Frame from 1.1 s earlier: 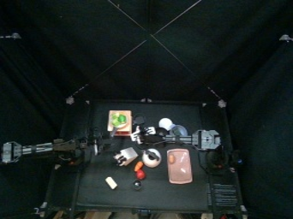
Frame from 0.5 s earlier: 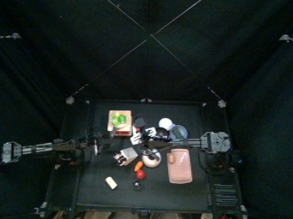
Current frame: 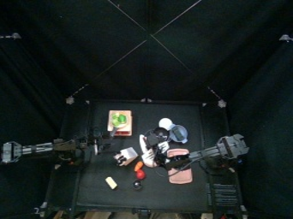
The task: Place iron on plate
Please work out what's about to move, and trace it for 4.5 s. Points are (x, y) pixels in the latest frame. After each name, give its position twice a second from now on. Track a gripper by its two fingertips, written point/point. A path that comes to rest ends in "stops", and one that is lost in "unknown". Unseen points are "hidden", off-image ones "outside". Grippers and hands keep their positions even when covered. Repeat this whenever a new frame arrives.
white and red toy iron: (144, 144) (166, 150) (179, 156) (181, 162) stops
robot's right gripper: (146, 144)/(148, 143) (169, 152)/(171, 151) (182, 154)/(184, 153) (182, 162)/(184, 162) (181, 163)/(182, 162) (181, 162)/(183, 162) (180, 162)/(184, 162) stops

